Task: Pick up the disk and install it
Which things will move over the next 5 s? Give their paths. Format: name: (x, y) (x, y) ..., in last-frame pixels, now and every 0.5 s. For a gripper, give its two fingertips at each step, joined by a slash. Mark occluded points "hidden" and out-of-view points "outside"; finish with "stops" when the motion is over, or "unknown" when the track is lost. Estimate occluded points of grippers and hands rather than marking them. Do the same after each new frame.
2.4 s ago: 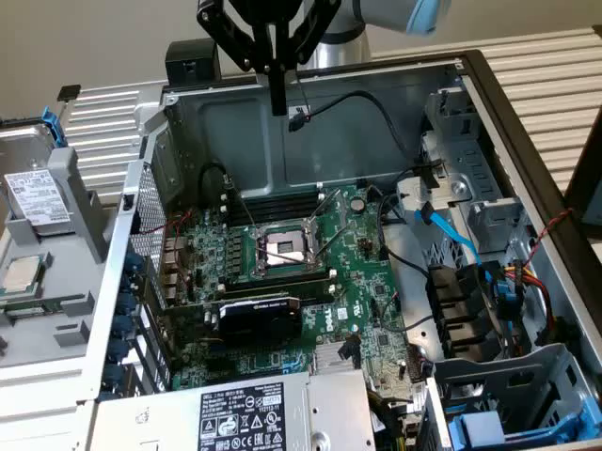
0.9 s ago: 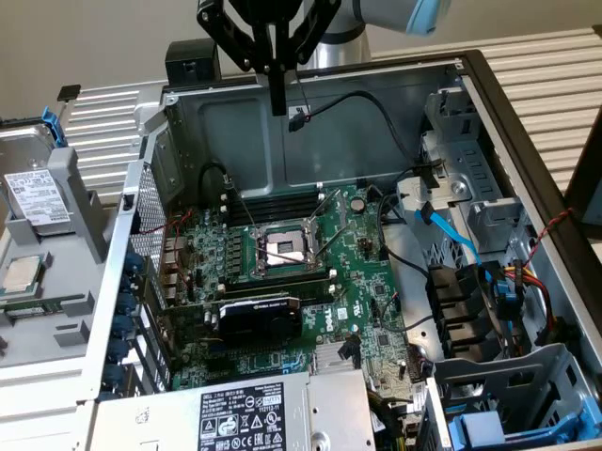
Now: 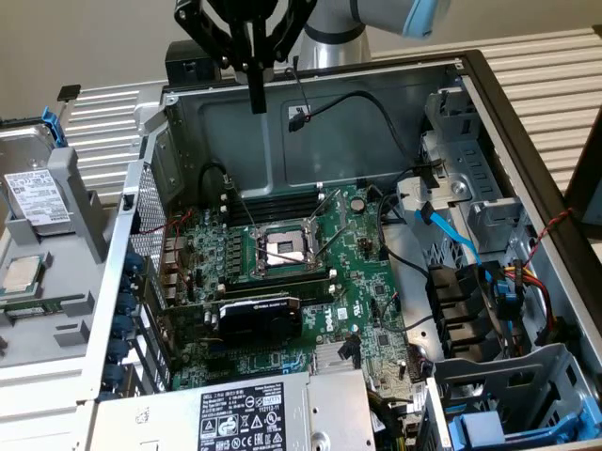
black robot gripper: (256, 112)/(262, 112) (237, 110)/(244, 110) (217, 110)/(224, 110) (198, 110)/(204, 109) (180, 112)/(187, 111) (161, 114)/(168, 113) (142, 116)/(149, 115) (127, 113)/(134, 112) (112, 111)/(120, 110) (107, 102)/(114, 100) (103, 91)/(111, 89)

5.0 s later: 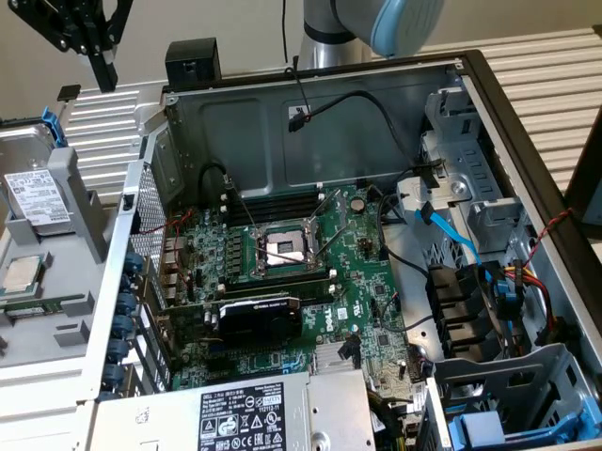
black robot gripper: (103, 91)/(111, 89) (89, 89)/(96, 87) (74, 86)/(81, 84) (59, 84)/(66, 82) (44, 81)/(51, 80) (31, 80)/(37, 78) (18, 78)/(23, 76) (5, 76)/(8, 74) outside outside outside

